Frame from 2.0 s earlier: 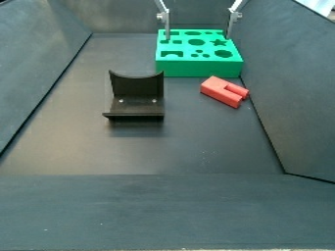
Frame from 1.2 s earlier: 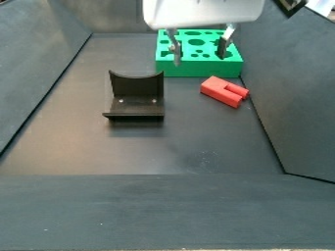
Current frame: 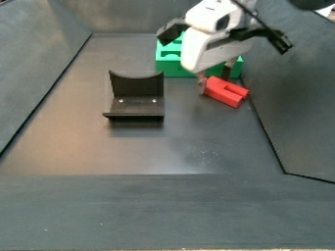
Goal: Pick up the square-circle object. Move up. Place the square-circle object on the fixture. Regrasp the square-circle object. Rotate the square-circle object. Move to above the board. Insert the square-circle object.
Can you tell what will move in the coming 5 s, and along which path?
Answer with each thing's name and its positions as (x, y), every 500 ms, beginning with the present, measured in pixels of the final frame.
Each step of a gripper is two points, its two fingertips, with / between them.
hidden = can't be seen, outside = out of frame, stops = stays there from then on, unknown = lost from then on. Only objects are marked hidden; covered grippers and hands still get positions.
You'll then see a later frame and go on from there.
red square-circle peg: (225, 91) (224, 92) (223, 93) (222, 94) (224, 93) (224, 94) (228, 78) (233, 56) (240, 30) (230, 21) (205, 21)
gripper: (202, 91)/(222, 80) (200, 95)/(221, 84) (204, 100)/(220, 87) (208, 96)/(216, 90) (210, 96)/(218, 89) (210, 96)/(218, 90) (213, 80)/(222, 74) (216, 60)/(225, 55) (222, 33)/(231, 29) (212, 24)/(225, 21) (188, 23)/(205, 23)

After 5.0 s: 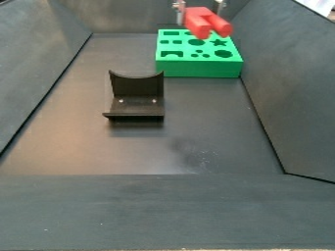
red square-circle peg: (205, 21) (180, 23) (158, 24) (145, 28) (137, 37) (137, 57) (136, 77) (136, 89) stops
gripper: (188, 23)/(205, 23) (168, 24)/(186, 25) (148, 23)/(167, 25) (134, 24)/(155, 26) (123, 22)/(144, 23) (126, 31)/(146, 31) (128, 63)/(146, 62) (128, 82)/(144, 82) (117, 82)/(154, 82) (112, 60)/(151, 59) (108, 32)/(151, 30)

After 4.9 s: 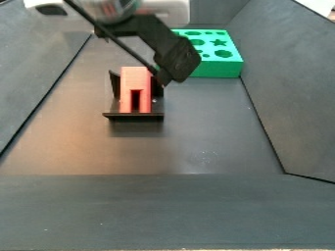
red square-circle peg: (136, 89) (136, 89) (136, 89) (136, 89) (136, 89) (136, 89) (136, 89) (136, 89) (136, 89) (143, 82) (160, 65)
gripper: (108, 37)/(151, 36) (110, 6)/(153, 3) (109, 9)/(152, 5) (109, 11)/(153, 6) (109, 11)/(154, 7) (109, 8)/(156, 6) (108, 5)/(155, 4) (114, 35)/(158, 32) (119, 66)/(159, 62) (120, 85)/(157, 82) (138, 80)/(156, 78)

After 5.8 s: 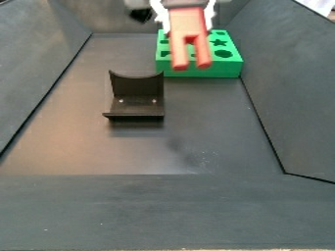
red square-circle peg: (189, 37) (205, 18) (218, 2) (216, 3) (219, 5) stops
gripper: (180, 35)/(201, 33) outside outside outside outside outside outside outside outside outside outside

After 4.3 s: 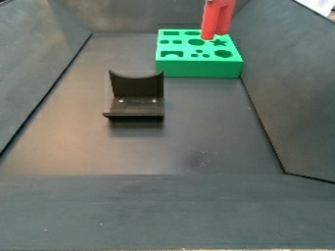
red square-circle peg: (218, 5) (220, 4) (220, 5) (219, 21) (216, 42) (213, 64) (210, 80) (208, 84) stops
gripper: outside outside outside (230, 8)/(209, 8) (224, 40)/(205, 40) (219, 62)/(202, 62) (216, 80)/(200, 80) (225, 78)/(188, 78) (231, 53)/(190, 53) (231, 50)/(193, 54) (226, 47)/(198, 58)

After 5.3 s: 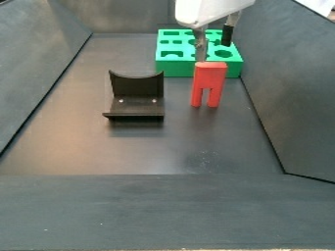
red square-circle peg: (208, 84) (208, 84) (208, 84) (208, 84) (208, 84) (208, 84) (208, 84) (208, 84) (208, 84) (209, 78) (210, 73)
gripper: (223, 46)/(201, 59) (217, 45)/(208, 61) (210, 44)/(216, 62) (204, 44)/(223, 62) (198, 45)/(229, 60) (194, 48)/(233, 58) (192, 50)/(234, 54) (192, 53)/(234, 53) (191, 73)/(230, 73) (200, 85)/(216, 85) (201, 65)/(219, 65)

